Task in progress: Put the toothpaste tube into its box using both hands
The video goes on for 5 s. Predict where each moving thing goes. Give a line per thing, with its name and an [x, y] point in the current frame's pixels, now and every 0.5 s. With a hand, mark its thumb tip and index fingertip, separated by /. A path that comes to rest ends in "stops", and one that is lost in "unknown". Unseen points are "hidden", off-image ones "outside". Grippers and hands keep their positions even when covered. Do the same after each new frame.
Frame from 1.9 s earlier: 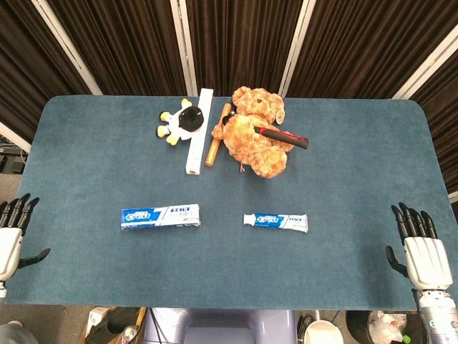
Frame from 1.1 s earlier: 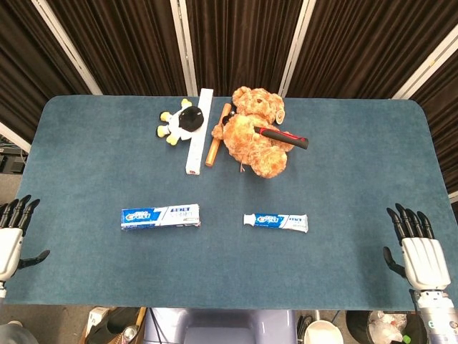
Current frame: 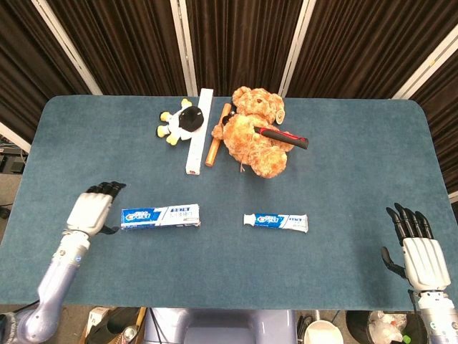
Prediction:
blue and white toothpaste box: [160, 217] [160, 217] [161, 214] [147, 190] [132, 171] [117, 166] [110, 166] [112, 168] [122, 168] [152, 168] [177, 170]
blue and white toothpaste tube: [276, 221] [276, 221] [276, 221] [276, 221] [276, 221] [276, 221] [276, 222] [277, 222] [283, 215] [321, 188] [355, 162]
left robot hand: [118, 229]/[125, 185] [145, 234]/[152, 200] [147, 229]/[152, 204] [130, 204]/[136, 180] [115, 186]/[120, 162] [103, 181]/[105, 156] [96, 182]/[99, 157] [98, 183]/[101, 159] [107, 183]/[110, 159] [139, 182]/[141, 159] [165, 184]/[167, 162]
right robot hand: [383, 247]/[386, 208] [381, 247]/[386, 208] [384, 248]/[388, 208] [364, 239]/[364, 204] [334, 232]/[330, 205] [297, 231]/[292, 209] [286, 229]/[281, 207] [292, 231]/[289, 213] [301, 228]/[297, 210] [336, 200]/[334, 182] [371, 175]/[372, 156]

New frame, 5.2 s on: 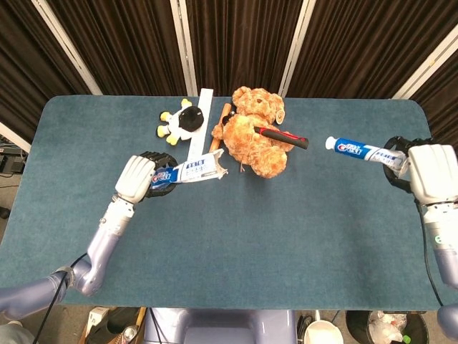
blue and white toothpaste box: [186, 171] [196, 165] [216, 159] [233, 157] [244, 159] [251, 161] [252, 161] [256, 164] [270, 166] [284, 168] [288, 166]
blue and white toothpaste tube: [368, 153] [364, 140] [346, 147] [337, 150] [330, 152] [328, 154] [318, 160] [303, 166] [297, 168] [300, 168] [303, 166]
left robot hand: [174, 185]/[177, 163] [183, 178]/[185, 156] [203, 171]/[206, 149] [219, 169]/[222, 147] [230, 172]/[233, 149] [237, 174]/[241, 152] [240, 174]/[243, 151] [243, 176]/[248, 153] [256, 177]/[260, 154] [270, 179]/[275, 155] [275, 179]/[278, 155]
right robot hand: [385, 166]/[386, 147] [384, 151]/[383, 132] [369, 156]/[366, 136] [360, 159]/[357, 139] [355, 160]/[351, 140] [353, 162]/[350, 142] [343, 168]/[339, 148] [329, 174]/[324, 154] [325, 177]/[320, 155] [329, 179]/[323, 155] [333, 178]/[327, 145]

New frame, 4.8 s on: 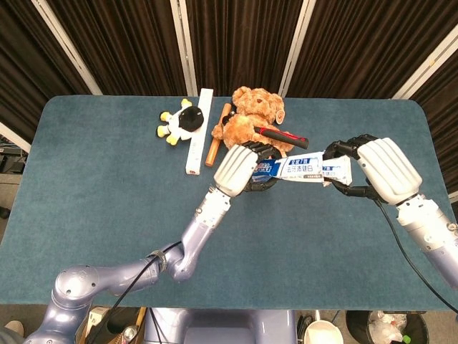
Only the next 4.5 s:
blue and white toothpaste box: [288, 168] [287, 163] [282, 160] [267, 158] [257, 166] [234, 180] [195, 201] [173, 217] [170, 220] [170, 220]
blue and white toothpaste tube: [303, 168] [302, 163] [298, 159] [280, 156] hidden hidden hidden hidden hidden hidden
left robot hand: [276, 180]/[280, 156] [275, 178]/[276, 153] [271, 177]/[270, 152] [257, 176]/[254, 150] [243, 178]/[241, 160] [220, 191]/[218, 175] [183, 210]/[181, 196] [163, 224]/[162, 211] [153, 239]/[160, 193] [89, 224]/[77, 171]
right robot hand: [331, 181]/[325, 156] [336, 173]/[329, 130] [353, 158]/[349, 105] [389, 136]/[396, 82] [395, 129]/[409, 72] [397, 134]/[410, 78] [381, 142]/[392, 89] [369, 145]/[378, 92] [363, 156]/[370, 103] [374, 211]/[376, 167]

